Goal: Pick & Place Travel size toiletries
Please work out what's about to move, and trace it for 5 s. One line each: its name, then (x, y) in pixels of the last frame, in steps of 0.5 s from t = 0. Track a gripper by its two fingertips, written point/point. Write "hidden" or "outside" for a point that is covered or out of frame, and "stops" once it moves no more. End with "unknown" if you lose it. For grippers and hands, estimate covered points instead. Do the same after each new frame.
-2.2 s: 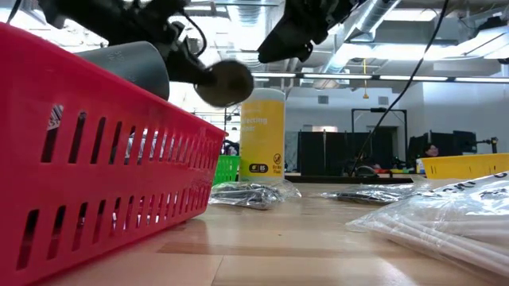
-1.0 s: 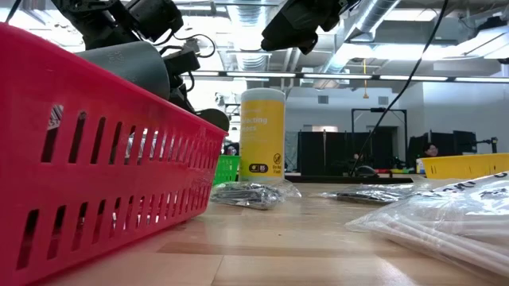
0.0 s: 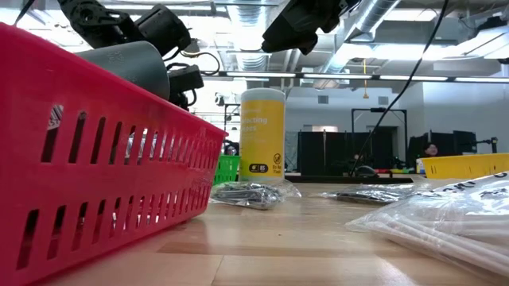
black disc in clear bag: (375, 194) (375, 194) (375, 194) (375, 194) (375, 194) (375, 194) (375, 195) (361, 176) (346, 158) (328, 134) (311, 112)
robot's left gripper: (197, 132)/(197, 137) (203, 91)/(207, 91) (206, 63)/(203, 54) (209, 49)/(205, 38) (209, 48)/(206, 37) (209, 48)/(206, 36) (210, 46)/(206, 35) (210, 45)/(207, 34) (210, 44)/(206, 32) (238, 43)/(234, 29) (258, 66)/(258, 55)
robot's right gripper: (265, 41)/(263, 49) (302, 74)/(300, 81) (350, 144)/(349, 145) (371, 173)/(373, 173) (378, 176)/(381, 178) (388, 185)/(391, 186) (395, 194)/(396, 195) (383, 182)/(383, 182) (346, 135)/(346, 135) (319, 87)/(319, 87) (309, 68)/(309, 68)

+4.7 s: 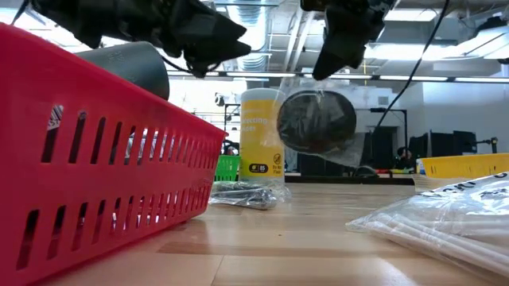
black disc in clear bag: (318, 122) (307, 105) (295, 83) (288, 112) (334, 172) (351, 188) (351, 188) (351, 188) (351, 189) (345, 186) (329, 152)
robot's left gripper: (252, 45)/(249, 31) (259, 67)/(259, 55) (260, 64)/(258, 46) (262, 54)/(260, 34) (262, 43)/(261, 41) stops
robot's right gripper: (315, 79)/(315, 79) (306, 62)/(306, 62) (295, 41)/(295, 41) (277, 15)/(277, 15) (280, 27)/(280, 27) (339, 122)/(339, 122) (359, 159)/(362, 160) (370, 175)/(373, 176) (376, 187)/(378, 188) (380, 191)/(380, 191) (358, 153)/(358, 153)

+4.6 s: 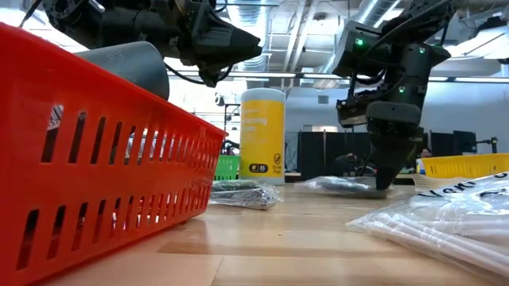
black disc in clear bag: (344, 186) (325, 143) (307, 100) (293, 80) (280, 65) (271, 62) (236, 77) (208, 103) (203, 124) (207, 136) (213, 147)
robot's left gripper: (262, 45)/(261, 38) (262, 45)/(261, 38) (262, 57)/(263, 52) (263, 62)/(263, 44) (264, 58)/(264, 40) (263, 55)/(263, 53) (225, 64)/(225, 63) (201, 98)/(201, 97) (190, 117)/(190, 115) (201, 133)/(202, 132) (202, 133)/(204, 129)
robot's right gripper: (379, 190)/(379, 190) (355, 141)/(355, 141) (335, 83)/(335, 83) (328, 61)/(328, 61) (307, 47)/(307, 47) (307, 53)/(308, 54) (319, 63)/(320, 67) (326, 59)/(327, 63) stops

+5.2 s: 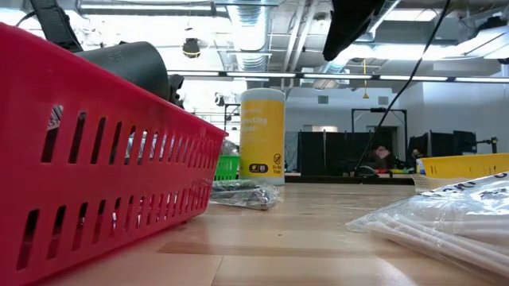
black disc in clear bag: (237, 187) (237, 187) (237, 187) (237, 187) (237, 187) (237, 187) (237, 187) (239, 184) (240, 175) (241, 145) (239, 97)
robot's left gripper: (200, 136)/(203, 130) (196, 127)/(200, 118) (193, 103)/(194, 95) (192, 96)/(192, 86) (194, 93)/(194, 83) (195, 92)/(194, 82) (195, 91)/(195, 82) (195, 91)/(195, 82) (195, 91)/(195, 82) (198, 75)/(196, 64) (206, 59)/(204, 48)
robot's right gripper: (326, 58)/(326, 61) (325, 58)/(326, 61) (312, 94)/(311, 94) (277, 141)/(280, 139) (266, 157)/(271, 161) (265, 186)/(271, 190) (256, 187)/(262, 192) (253, 197)/(253, 197) (254, 173)/(254, 173) (251, 110)/(251, 110) (257, 45)/(257, 45)

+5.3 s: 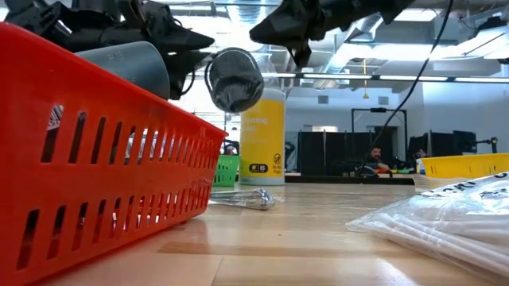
black disc in clear bag: (235, 80) (234, 74) (233, 67) (222, 67) (198, 95) (186, 109) hidden hidden hidden hidden hidden
robot's left gripper: (219, 51)/(216, 38) (235, 48)/(231, 35) (232, 40)/(232, 40) (223, 46)/(223, 46) (191, 71)/(191, 71) (183, 88)/(183, 88) (186, 109)/(186, 109) (195, 116)/(196, 115) (195, 123)/(202, 116) (197, 121)/(206, 110) (193, 111)/(200, 104)
robot's right gripper: (250, 35)/(250, 35) (252, 31)/(252, 31) (253, 38)/(253, 38) (263, 60)/(264, 66) (268, 64)/(268, 72) (268, 64)/(269, 72) (268, 65)/(269, 72) (270, 67)/(271, 75) stops

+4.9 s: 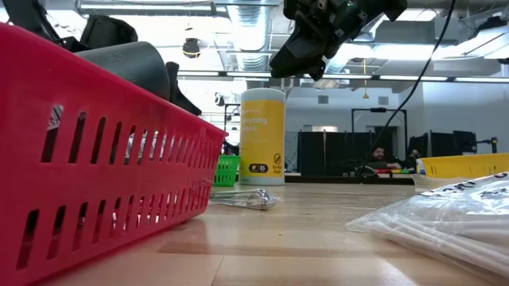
robot's left gripper: (193, 118)/(201, 110) (168, 131)/(170, 128) (145, 142)/(145, 143) (139, 138)/(139, 140) (125, 157)/(117, 160) (123, 161)/(112, 164) (129, 162)/(119, 165) (135, 167)/(124, 171) (126, 181)/(113, 184) (125, 178)/(123, 179) (117, 175)/(115, 175)
robot's right gripper: (271, 68)/(271, 75) (271, 68)/(271, 75) (270, 68)/(271, 75) (265, 83)/(266, 89) stops

